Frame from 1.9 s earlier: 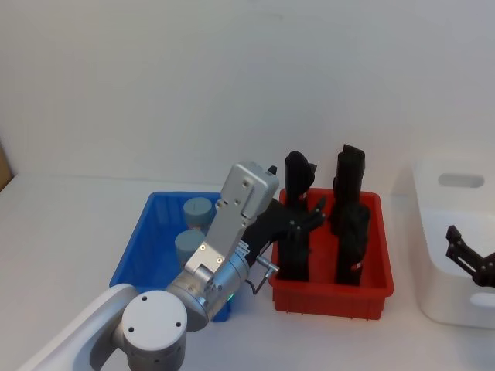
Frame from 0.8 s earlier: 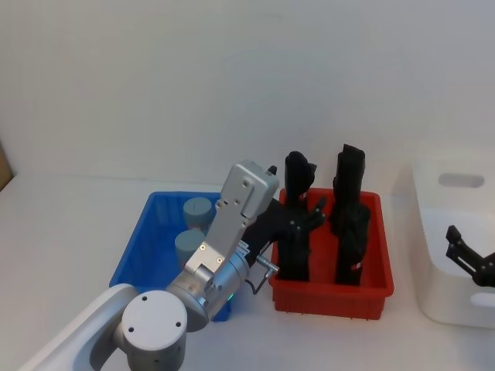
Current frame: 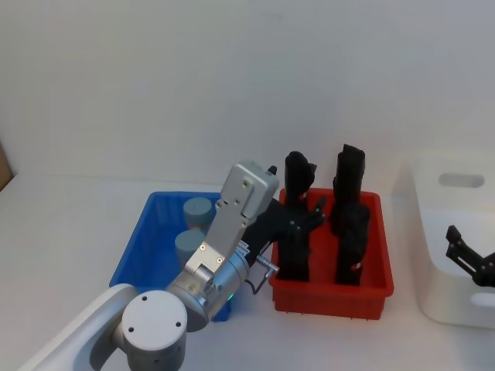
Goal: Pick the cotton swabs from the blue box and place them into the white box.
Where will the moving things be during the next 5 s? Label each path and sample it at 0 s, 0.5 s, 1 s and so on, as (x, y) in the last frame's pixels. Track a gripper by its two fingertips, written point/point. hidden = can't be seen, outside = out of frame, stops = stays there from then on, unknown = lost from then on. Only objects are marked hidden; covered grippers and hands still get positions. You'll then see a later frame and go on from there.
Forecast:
black folded umbrella: (352, 244) (352, 244) (352, 244) (352, 244) (352, 244) (352, 244) (352, 244) (352, 244) (352, 244) (351, 244) (358, 228)
robot's right gripper: (451, 231)/outside (451, 231)/outside (451, 231)/outside (436, 236)/(491, 220) (402, 256)/(450, 237) (373, 254)/(420, 235) (350, 248)/(398, 231) (342, 239)/(390, 223) (334, 234)/(381, 220) (333, 230)/(370, 220) (340, 227)/(362, 222)

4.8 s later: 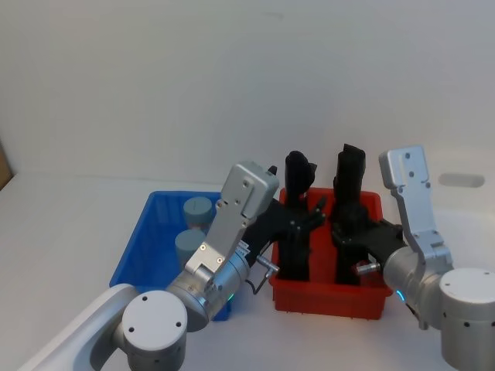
black folded umbrella: (351, 244) (368, 204) (385, 163) (452, 107) (490, 136) (490, 178) (490, 220) (489, 238) stops
robot's left gripper: (273, 174)/(320, 203) (273, 174)/(320, 203) (273, 174)/(320, 203) (273, 174)/(320, 203) (273, 174)/(320, 203) (271, 174)/(317, 202) (224, 172)/(272, 197) (169, 189)/(218, 205) (168, 210)/(212, 224) (165, 217)/(206, 232) (171, 225)/(210, 240)
robot's right gripper: (338, 228)/(363, 222) (346, 209)/(368, 204) (381, 140)/(405, 138) (449, 85)/(476, 86) outside outside outside stops

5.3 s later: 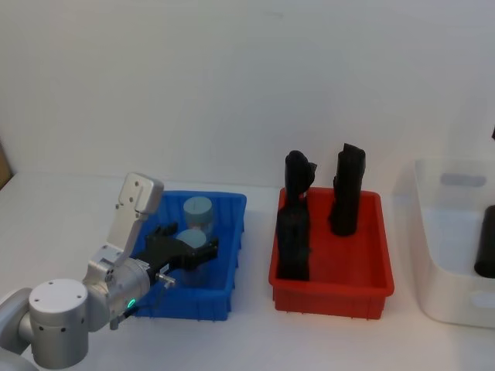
cotton swab jar with blue lid: (193, 258) (193, 258) (192, 257) (196, 251) (219, 224) (263, 181) (314, 141) (350, 119) (362, 119) (356, 130) (351, 140)
robot's left gripper: (174, 229)/(213, 245) (174, 236)/(213, 252) (180, 241)/(206, 251) (180, 240)/(206, 251) (206, 206)/(232, 219) (255, 159)/(281, 179) (310, 112)/(335, 140) (347, 90)/(371, 122) (359, 91)/(382, 124) (349, 104)/(373, 133) (340, 116)/(364, 144)
robot's right gripper: outside outside outside outside outside (490, 120)/outside (452, 125)/outside (408, 148)/(460, 130) (370, 187)/(413, 155) (355, 205)/(394, 167) (356, 201)/(397, 163)

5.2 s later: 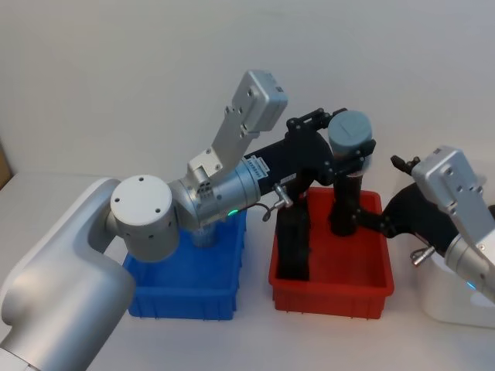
cotton swab jar with blue lid: (350, 144) (362, 148) (364, 152) (364, 151) (371, 148) (378, 145) (406, 138) (456, 136) (490, 139) hidden hidden
robot's left gripper: (343, 119)/(367, 147) (355, 123)/(378, 152) (357, 128)/(381, 156) (357, 128)/(380, 156) (357, 128)/(380, 156) (350, 123)/(385, 166) stops
robot's right gripper: (353, 200)/(394, 162) (348, 189)/(392, 151) (345, 175)/(389, 138) (350, 164)/(380, 139) (350, 162)/(379, 138) (354, 159)/(384, 135) (387, 151)/(419, 130) (443, 146)/(478, 130) outside outside outside

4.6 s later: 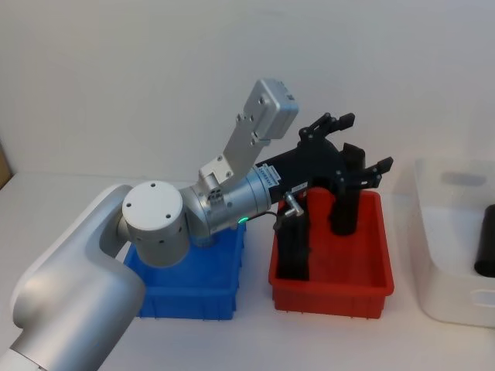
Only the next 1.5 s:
cotton swab jar with blue lid: hidden (459, 258) (464, 271) (461, 273)
robot's right gripper: outside (493, 180)/outside (478, 179)/outside (476, 179)/outside

